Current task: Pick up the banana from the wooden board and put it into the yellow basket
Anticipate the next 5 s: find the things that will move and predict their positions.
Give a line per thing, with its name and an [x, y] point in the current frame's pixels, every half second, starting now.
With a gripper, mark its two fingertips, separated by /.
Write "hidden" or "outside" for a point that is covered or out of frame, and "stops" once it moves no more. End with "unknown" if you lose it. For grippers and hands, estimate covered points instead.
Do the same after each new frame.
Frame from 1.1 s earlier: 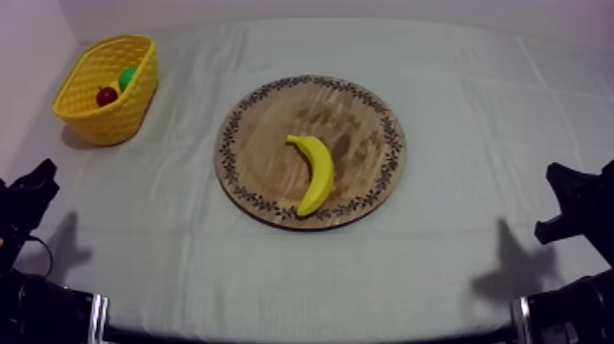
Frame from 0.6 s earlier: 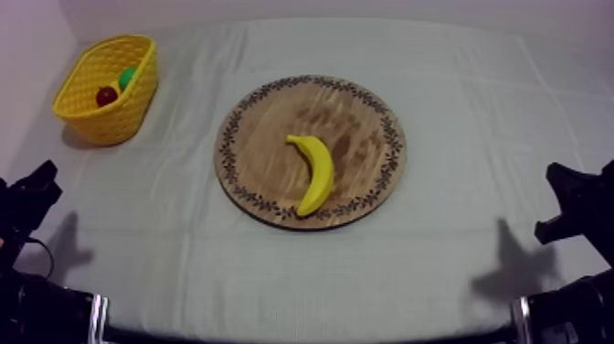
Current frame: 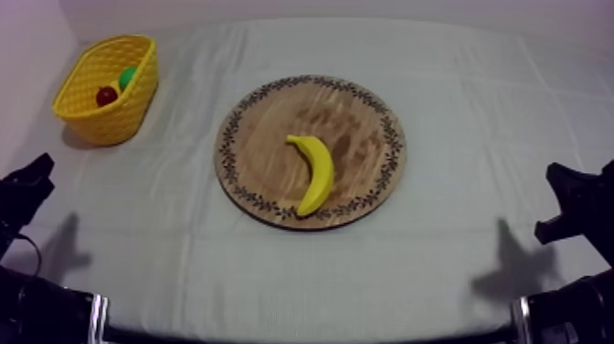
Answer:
yellow banana: [318, 173] [318, 173] [318, 173] [318, 173] [318, 173] [318, 173] [318, 173] [318, 173] [317, 172] [293, 117] [213, 78]
robot's left gripper: [48, 160]/[48, 160] [43, 95]/[43, 95] [102, 51]/[103, 51] [204, 78]/[204, 78] [245, 111]/[262, 112] [249, 115]/[319, 118] [272, 149]/[338, 161] [283, 162]/[337, 176] [300, 168]/[323, 174] [275, 110]/[298, 113] outside

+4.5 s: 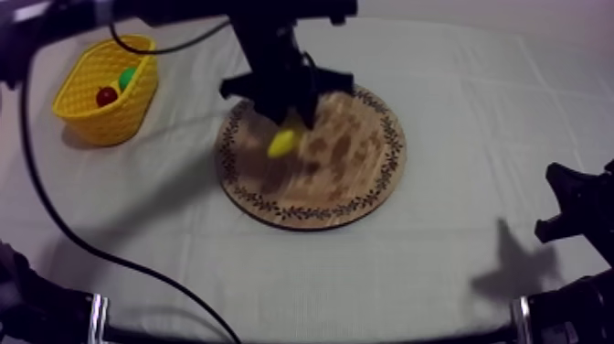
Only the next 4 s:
yellow banana: [293, 117] [213, 78] [134, 38] [91, 36] [119, 81] [121, 88] stops
robot's left gripper: [275, 110]/[298, 113] outside outside [72, 36]/[97, 29] [53, 33]/[89, 21] [35, 6]/[39, 5] [16, 81]/[16, 81] [40, 158]/[40, 158] [51, 175]/[51, 175]

